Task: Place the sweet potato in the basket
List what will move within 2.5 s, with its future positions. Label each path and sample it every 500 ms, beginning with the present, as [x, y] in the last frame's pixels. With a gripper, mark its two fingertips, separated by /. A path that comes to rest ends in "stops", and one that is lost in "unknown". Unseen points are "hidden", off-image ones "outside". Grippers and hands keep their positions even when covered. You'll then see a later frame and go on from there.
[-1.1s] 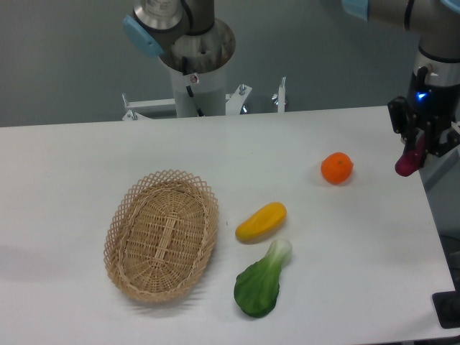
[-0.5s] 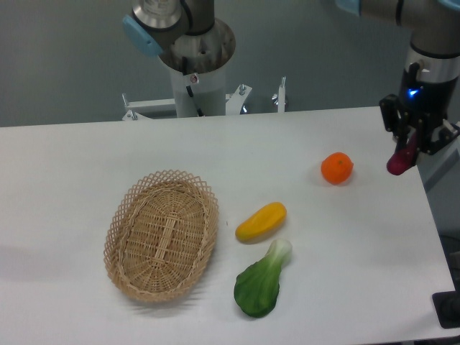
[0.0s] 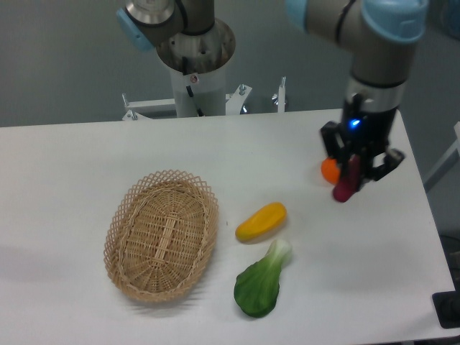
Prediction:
purple sweet potato: [348, 183] [251, 220] [186, 230] [166, 233] [162, 242] [162, 242]
gripper: [356, 186]/[347, 182] [259, 226]/[251, 223] [188, 233]/[182, 230] [168, 240]/[161, 236] [177, 251]/[146, 232] [197, 270]/[158, 255]

